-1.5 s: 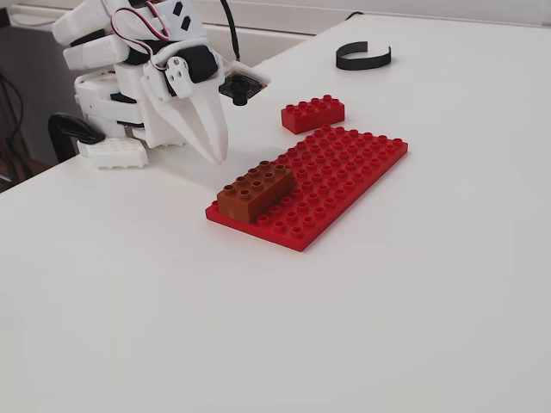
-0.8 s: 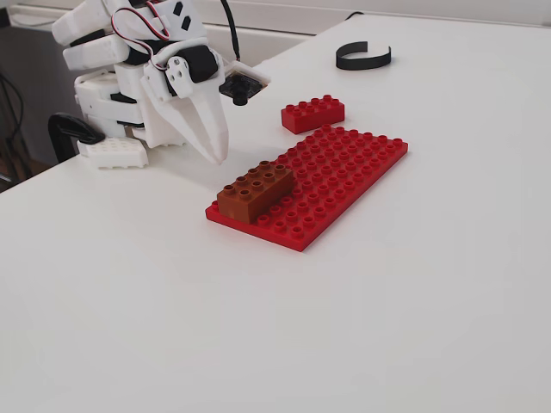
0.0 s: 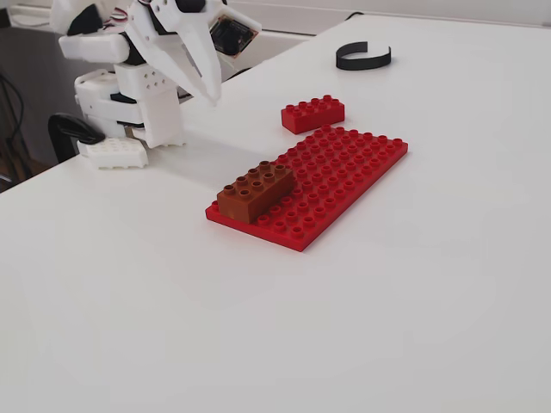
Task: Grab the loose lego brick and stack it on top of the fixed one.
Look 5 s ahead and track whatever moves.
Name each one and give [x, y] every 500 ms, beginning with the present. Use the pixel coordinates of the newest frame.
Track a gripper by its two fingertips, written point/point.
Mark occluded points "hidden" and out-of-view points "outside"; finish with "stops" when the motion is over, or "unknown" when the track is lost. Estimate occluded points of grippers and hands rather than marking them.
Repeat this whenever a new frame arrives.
red lego brick: [313, 114] [313, 114] [313, 114] [313, 114] [313, 114] [313, 114] [313, 114] [313, 114] [313, 114] [310, 112] [303, 107]
white robot gripper: [213, 105]/[217, 100] [260, 77]/[264, 73] [307, 49]/[312, 47] [326, 44]/[330, 44] [303, 74]/[306, 75] [300, 88]/[310, 94] [298, 96]/[320, 111] [299, 105]/[320, 121] [296, 110]/[316, 128] [299, 110]/[315, 126] [293, 106]/[311, 120]

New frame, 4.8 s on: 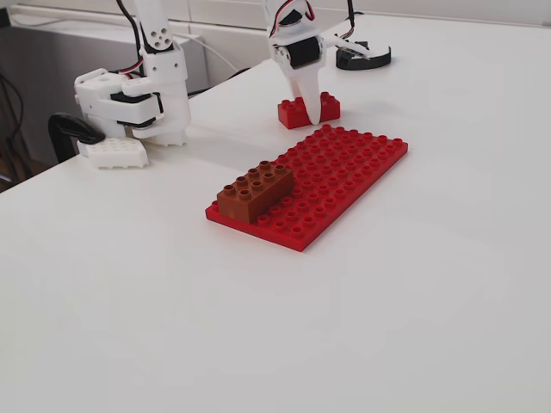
red lego brick: [309, 111] [293, 101] [277, 91] [262, 90] [253, 124] [252, 154] [256, 167] stops
white robot gripper: [301, 110]/[315, 124] [281, 100]/[304, 115] [261, 90]/[293, 105] [242, 89]/[283, 105] [232, 123]/[275, 139] [231, 152]/[274, 168] [237, 165]/[277, 182] [232, 168]/[274, 186] [228, 158]/[277, 174] [232, 103]/[285, 111] outside

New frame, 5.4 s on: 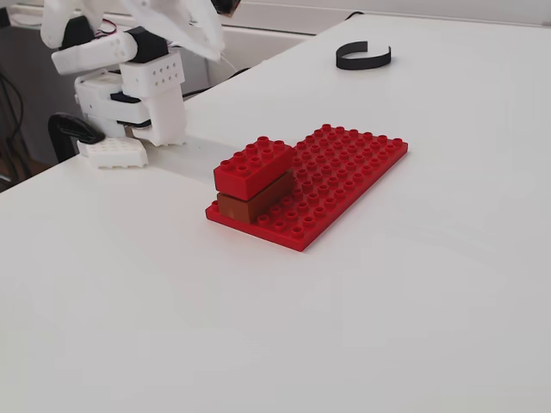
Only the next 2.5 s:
white robot gripper: [214, 60]/[220, 57] [220, 122]/[225, 118] [224, 158]/[229, 154] stops

